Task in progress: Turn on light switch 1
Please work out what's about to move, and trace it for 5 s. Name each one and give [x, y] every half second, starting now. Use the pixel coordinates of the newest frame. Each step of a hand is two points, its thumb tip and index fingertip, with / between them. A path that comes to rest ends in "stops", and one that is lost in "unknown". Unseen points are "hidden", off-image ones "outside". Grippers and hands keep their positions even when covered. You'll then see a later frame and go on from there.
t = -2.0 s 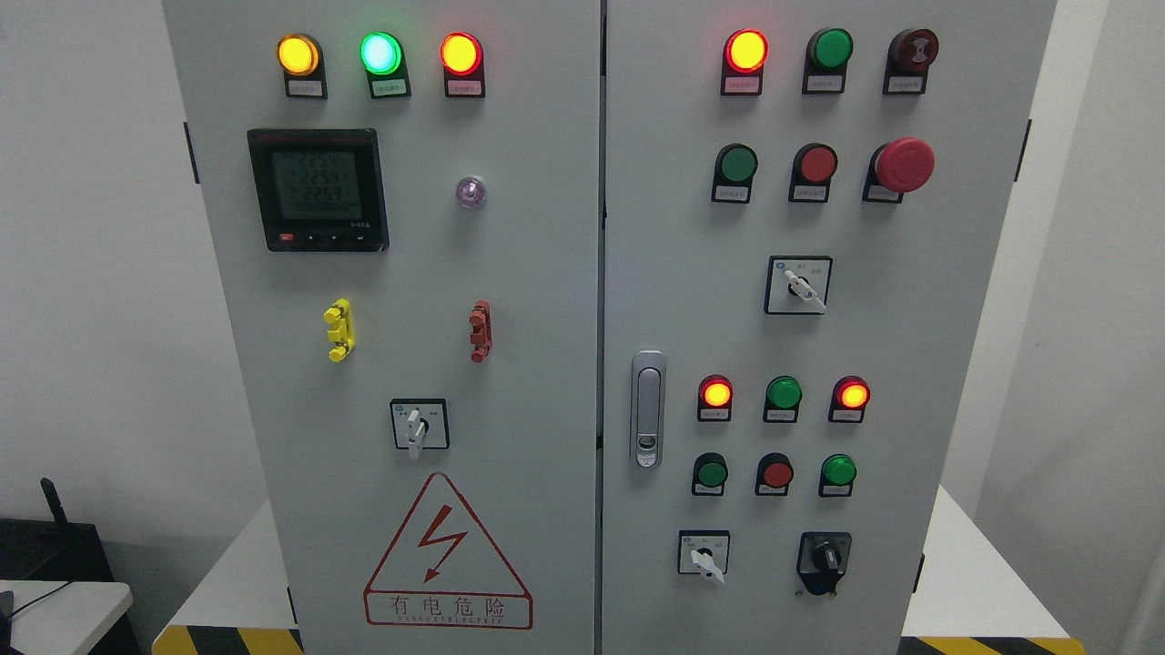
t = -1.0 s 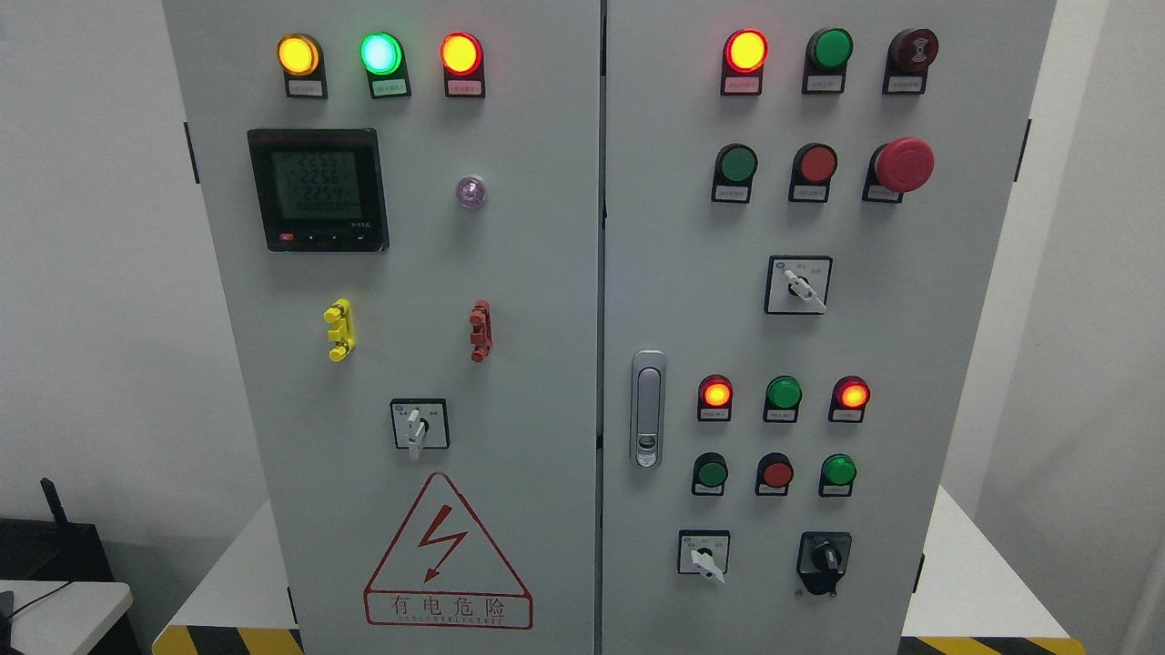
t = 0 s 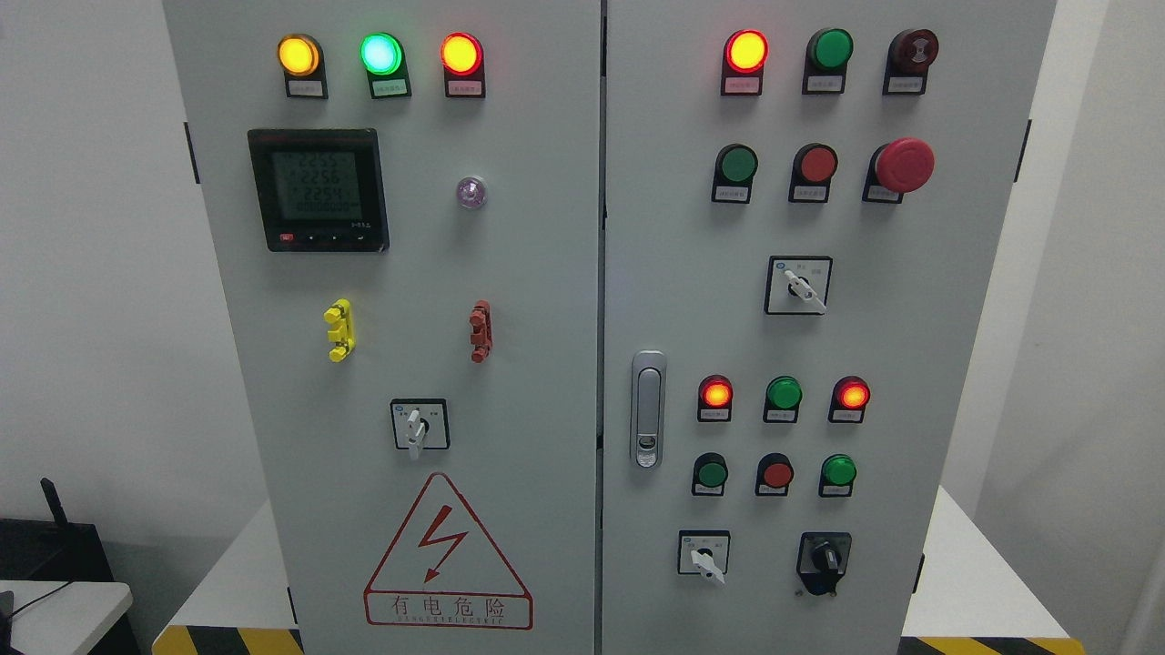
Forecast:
grey robot hand: outside outside outside outside outside [235, 631]/[220, 626] [285, 577]/[273, 575] [331, 530]/[317, 532] [368, 492]/[352, 498] [395, 466]/[377, 474] [408, 456]/[388, 468]

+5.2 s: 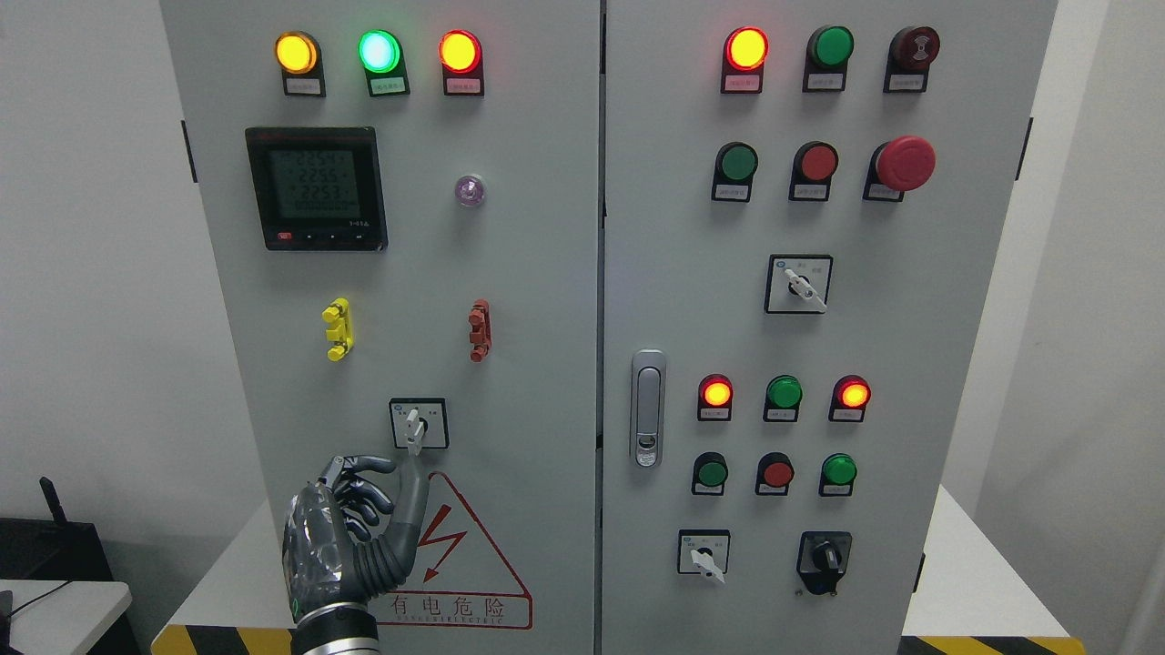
grey robot hand: [413, 451]/[393, 466] [423, 443]/[404, 450] [426, 432]/[406, 443] [430, 429]/[406, 443] [431, 427]/[406, 442] [431, 425]/[406, 441] [429, 423]/[406, 440] [426, 422]/[406, 440] [423, 420]/[406, 440] stops

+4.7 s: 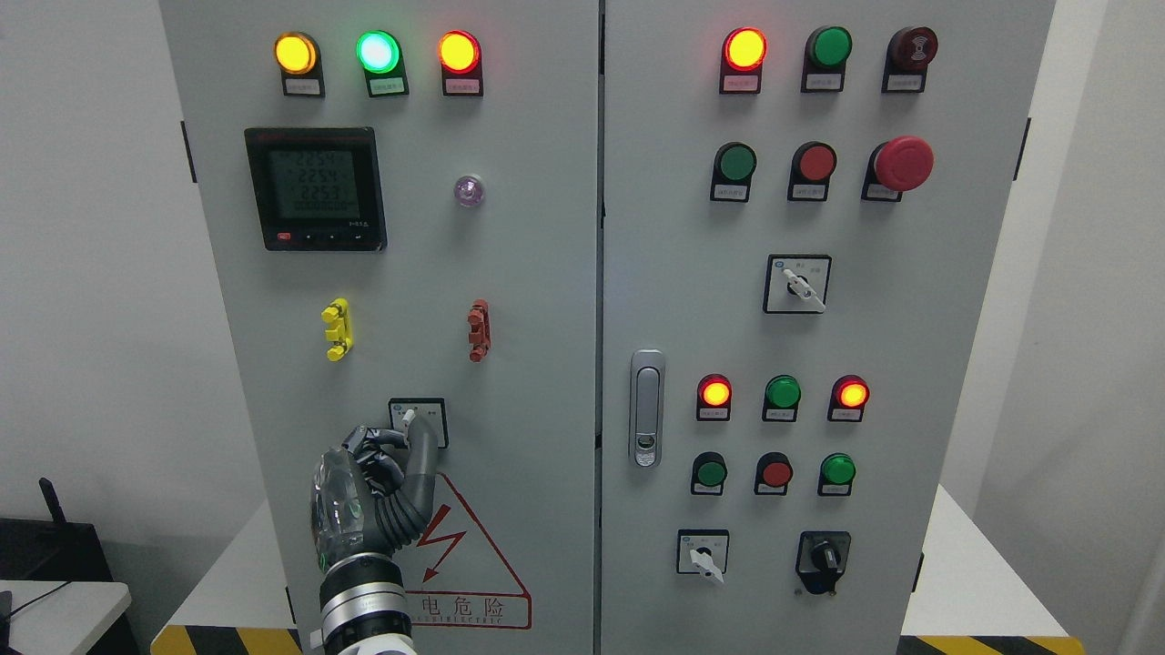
grey robot hand: [419, 418]/[404, 440] [411, 417]/[401, 438] [401, 418]/[393, 440] [397, 417]/[391, 440] [417, 411]/[402, 440] [417, 417]/[401, 449] [408, 442]/[391, 463] [377, 489]/[379, 489] [301, 585]/[332, 541] outside outside

